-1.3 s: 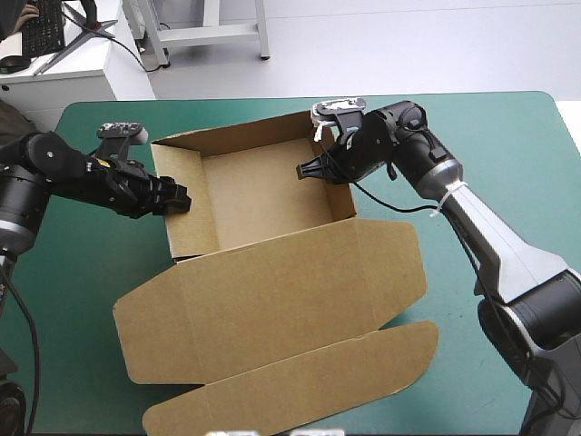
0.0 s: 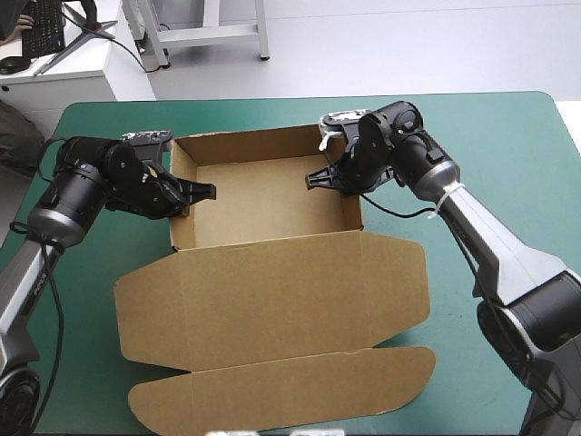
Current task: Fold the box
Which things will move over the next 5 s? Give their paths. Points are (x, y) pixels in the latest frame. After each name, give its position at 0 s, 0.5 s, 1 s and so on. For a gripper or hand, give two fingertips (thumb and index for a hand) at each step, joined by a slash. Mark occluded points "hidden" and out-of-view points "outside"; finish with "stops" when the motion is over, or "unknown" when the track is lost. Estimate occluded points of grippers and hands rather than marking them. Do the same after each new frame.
brown cardboard box: (273, 280) (288, 271) (311, 283) (309, 286) (305, 286) (305, 286) (305, 286) (305, 286) (305, 286) (312, 283) (330, 275)
left gripper: (182, 213)/(188, 212) (206, 199)/(211, 198) (230, 210)/(236, 210) (229, 213)/(237, 213) (219, 213)/(236, 214) (213, 197)/(238, 200) (186, 151)/(208, 157) (149, 223)/(171, 223) (112, 295)/(134, 289) (91, 346)/(112, 338) (95, 362)/(117, 354)
right gripper: (344, 193)/(350, 192) (358, 191)/(364, 190) (375, 199)/(381, 199) (371, 207)/(381, 206) (360, 205)/(386, 203) (362, 192)/(388, 189) (365, 157)/(393, 155) (362, 174)/(390, 171) (359, 191)/(388, 188) (365, 199)/(389, 196) (386, 190)/(399, 188)
human hand: (20, 30)/(34, 23) (18, 30)/(29, 24) (18, 30)/(29, 23) (22, 28)/(37, 21) (27, 27)/(48, 19) (25, 22)/(43, 15) (23, 21)/(39, 16) (22, 23)/(36, 18) stops

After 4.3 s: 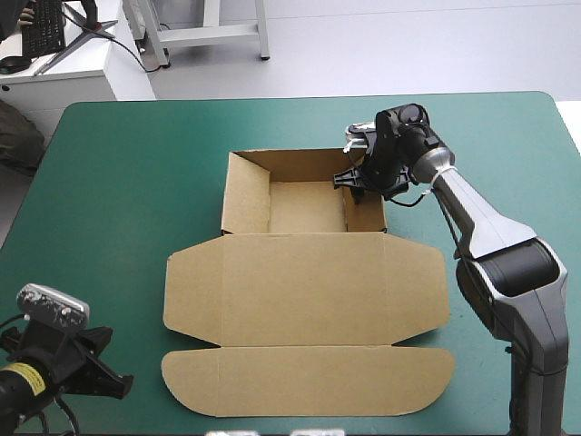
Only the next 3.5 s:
brown cardboard box: (305, 286) (323, 278) (343, 270) (405, 262) (467, 254) (502, 250) stops
left gripper: (89, 341)/(111, 332) (94, 356)/(115, 348) (98, 371)/(120, 364) stops
right gripper: (357, 202)/(386, 199) (378, 193)/(396, 191) (399, 185)/(405, 183) outside outside outside outside outside
human hand: (20, 25)/(33, 22) (21, 27)/(35, 22) (22, 28)/(36, 22) outside outside outside outside (5, 74)/(14, 63)

